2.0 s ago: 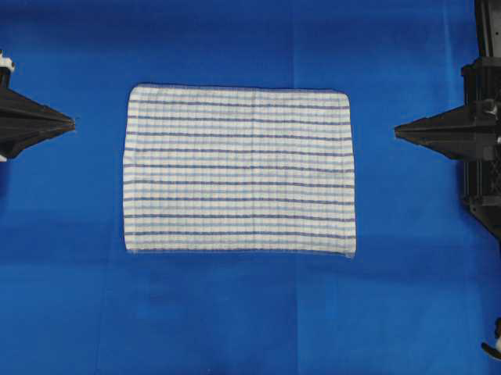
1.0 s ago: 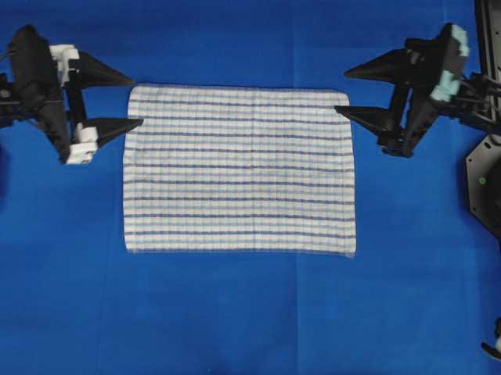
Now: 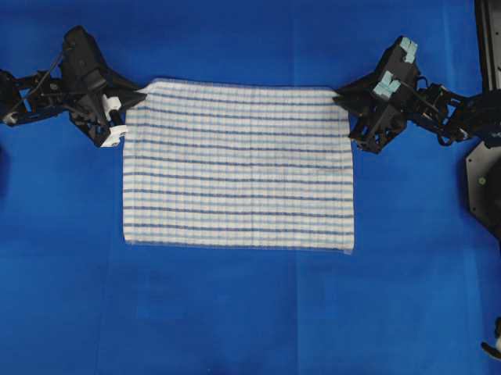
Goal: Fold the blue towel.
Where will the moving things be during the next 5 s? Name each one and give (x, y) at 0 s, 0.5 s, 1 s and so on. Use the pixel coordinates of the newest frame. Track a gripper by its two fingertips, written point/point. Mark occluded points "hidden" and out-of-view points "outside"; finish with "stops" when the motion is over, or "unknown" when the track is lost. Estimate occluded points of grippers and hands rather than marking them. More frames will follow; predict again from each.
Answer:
blue-striped white towel: (239, 166) (239, 166) (238, 165) (238, 177) (238, 192) (238, 205) stops
robot's left gripper: (142, 93)/(144, 97) (142, 95)/(144, 98) (138, 89)/(140, 93) (142, 116)/(143, 121) (136, 161)/(136, 166) (135, 200)/(134, 205) (133, 211)/(132, 216) (133, 193)/(127, 237) (131, 166)/(131, 206) (139, 147)/(140, 189) (138, 147)/(143, 184)
robot's right gripper: (337, 101)/(343, 93) (337, 100)/(340, 97) (338, 94)/(340, 91) (338, 119)/(340, 116) (347, 169)/(348, 165) (350, 207)/(350, 203) (341, 221)/(341, 217) (341, 242)/(345, 206) (338, 216)/(346, 173) (334, 192)/(346, 151) (329, 183)/(344, 145)

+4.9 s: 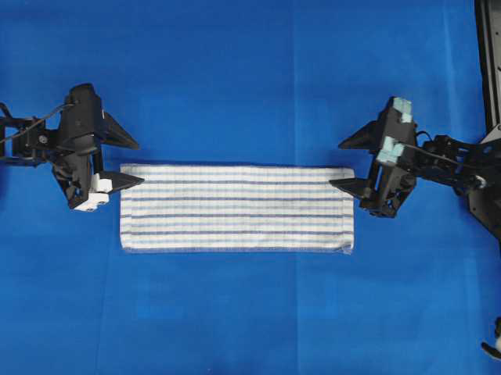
blue-striped white towel: (237, 209) (236, 205) (236, 202) (236, 199) (237, 194) (245, 174) (251, 146) (272, 143) (289, 141) (289, 141) (273, 144)
robot's left gripper: (137, 145)/(142, 183) (139, 162)/(141, 172) (140, 167)/(140, 170) (136, 159)/(137, 163) (138, 169)/(138, 173) (157, 203)/(157, 208) (208, 222)/(208, 227) (281, 239)/(281, 244) (308, 241)/(308, 246) (293, 239)/(293, 243) (258, 234)/(258, 239)
robot's right gripper: (331, 183)/(346, 144) (330, 176)/(335, 164) (332, 174)/(332, 172) (336, 174)/(336, 171) (335, 176)/(335, 173) (325, 120)/(326, 117) (295, 54)/(296, 52) (273, 32)/(274, 29) (290, 26)/(291, 23) (287, 35)/(289, 33) (247, 41)/(248, 38)

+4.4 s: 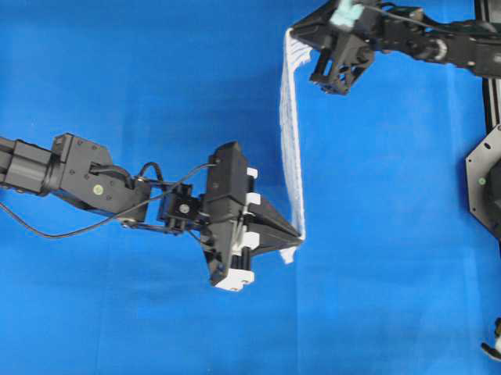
blue-striped white towel: (292, 141) (276, 144) (260, 147) (245, 150) (236, 152) stops
robot's left gripper: (300, 239)/(300, 244) (263, 235)/(263, 239) (249, 232)/(249, 242) (246, 219)/(246, 254) (224, 178)/(226, 213) (194, 95)/(203, 129) (190, 78)/(201, 110) (192, 38)/(207, 65) (199, 32)/(216, 54) (212, 45)/(215, 49) (213, 44)/(216, 47)
robot's right gripper: (292, 32)/(293, 29) (254, 40)/(255, 38) (238, 47)/(239, 44) (229, 68)/(247, 26) (242, 52)/(261, 8) (292, 67)/(314, 27) (292, 65)/(315, 26) (276, 55)/(305, 27) (269, 60)/(299, 37) (274, 57)/(285, 49) (276, 57)/(280, 54)

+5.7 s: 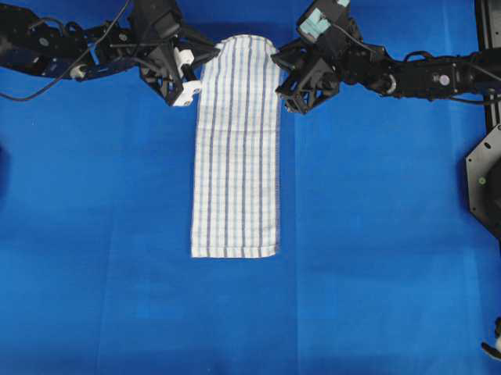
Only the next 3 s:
blue-striped white towel: (236, 149) (236, 179) (236, 196) (235, 202) stops
robot's left gripper: (218, 50)/(220, 54) (210, 120)/(211, 125) (206, 200)/(206, 206) (202, 232)/(201, 238) (201, 232)/(201, 238) (201, 207)/(198, 257) (177, 190)/(171, 243)
robot's right gripper: (276, 58)/(279, 54) (274, 116)/(277, 112) (274, 182)/(277, 178) (270, 208)/(272, 203) (270, 215)/(274, 206) (261, 230)/(279, 189) (289, 218)/(301, 172)

